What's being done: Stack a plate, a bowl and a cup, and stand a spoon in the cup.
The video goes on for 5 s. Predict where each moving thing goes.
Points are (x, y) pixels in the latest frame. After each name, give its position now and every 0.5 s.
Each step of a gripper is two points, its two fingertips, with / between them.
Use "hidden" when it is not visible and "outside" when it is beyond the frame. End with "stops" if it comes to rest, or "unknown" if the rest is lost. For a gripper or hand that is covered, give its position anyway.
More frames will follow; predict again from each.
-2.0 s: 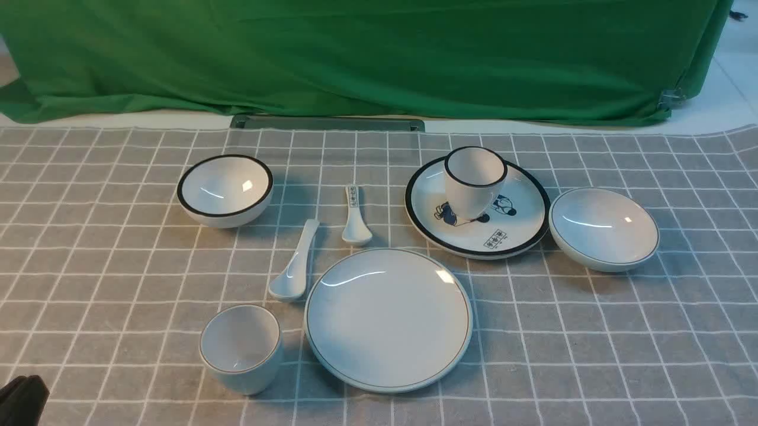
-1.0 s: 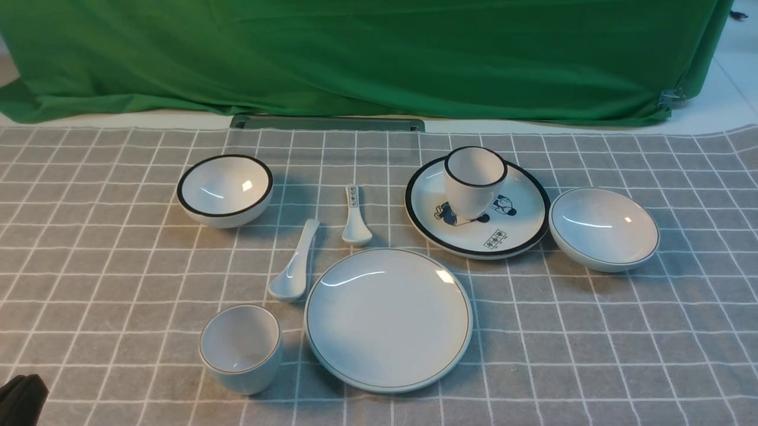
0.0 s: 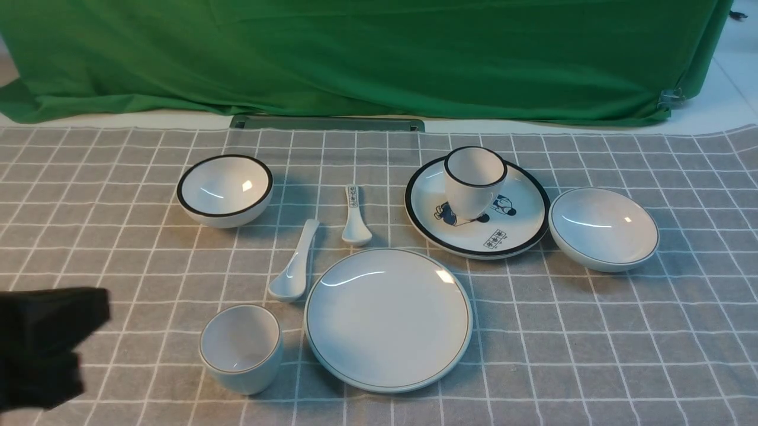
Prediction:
white bowl with thin rim line: (604, 228) (604, 228) (604, 228) (604, 228) (604, 228) (608, 228) (604, 220) (532, 245) (451, 274) (391, 298) (393, 303)
robot's left gripper: (74, 289)/(76, 290) (245, 298)/(247, 299) (240, 286)/(242, 287) (214, 255)/(215, 256) (142, 265)/(144, 267) (145, 303)/(147, 305) (146, 315)/(148, 318) (141, 313)/(142, 316) (141, 314)/(142, 317) (141, 314)/(142, 317) (177, 382)/(179, 384)
robot's right gripper: outside outside outside (592, 208)/(613, 198) (530, 210)/(556, 195) (531, 233)/(551, 220) (528, 206)/(533, 202) (315, 301)/(320, 293) (312, 318)/(317, 311) (305, 340)/(332, 302) (340, 233)/(356, 212)

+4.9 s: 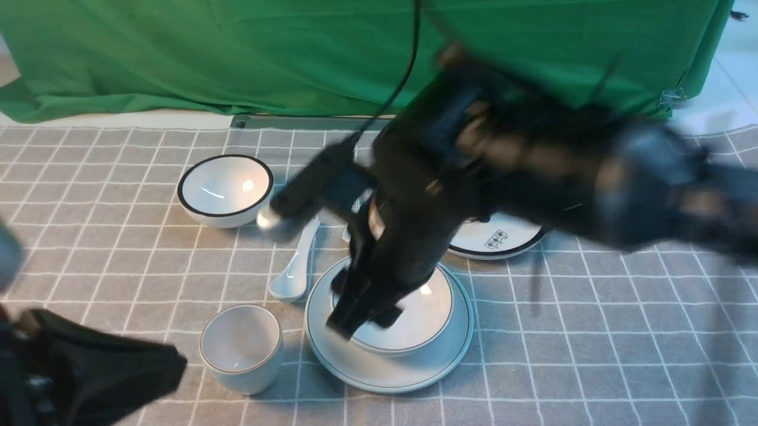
white cup with thin rim line: (242, 348) (242, 348) (241, 348) (248, 332) (330, 291) (384, 273) (389, 279) (395, 285) stops
robot's left gripper: (158, 360)/(160, 362) (232, 360)/(234, 361) (235, 332)/(259, 361) (249, 371)/(251, 375) (403, 272)/(404, 274) (409, 291)/(411, 293) (406, 305)/(410, 311) (395, 247)/(424, 284) (306, 201)/(326, 209) (285, 215)/(315, 227) (295, 237)/(320, 246)
robot's right gripper: (302, 276)/(331, 237) (477, 261)/(480, 256) (557, 326)/(561, 320) (561, 340)/(566, 332) (661, 298)/(668, 290) outside outside outside outside outside outside

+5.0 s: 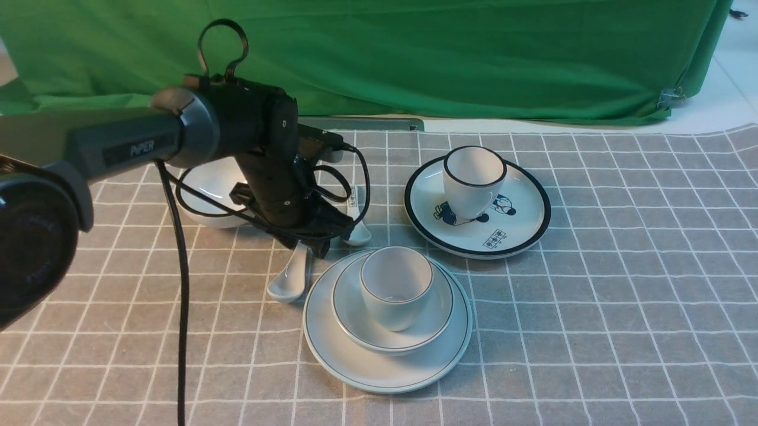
large plain white spoon: (294, 265) (297, 216) (321, 189) (388, 217) (399, 229) (399, 245) (403, 256) stops
robot's left gripper: (295, 237)/(320, 246) (302, 233)/(310, 236) (334, 148)/(345, 153) (409, 149)/(420, 155) (407, 187)/(417, 192) (404, 196)/(419, 204) (379, 178)/(424, 200) (252, 240)/(253, 241) (158, 347)/(159, 348) (178, 403)/(179, 404) (179, 406)/(180, 407)

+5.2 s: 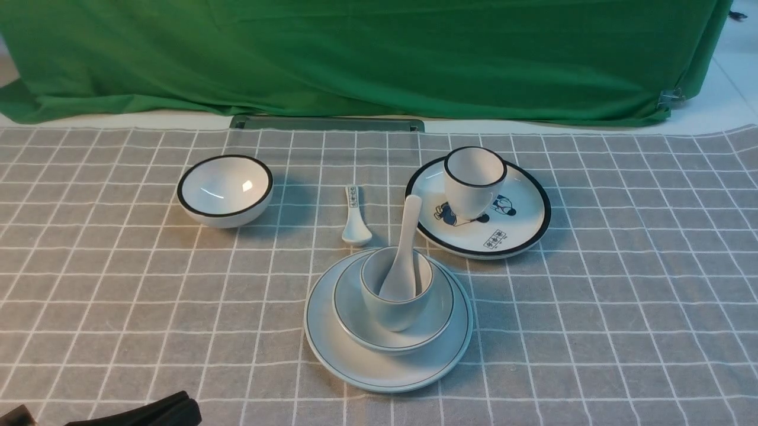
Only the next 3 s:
robot's left gripper: (179, 406)/(180, 407) (179, 406)/(180, 407) (179, 405)/(180, 407) (14, 331)/(17, 331) outside stops

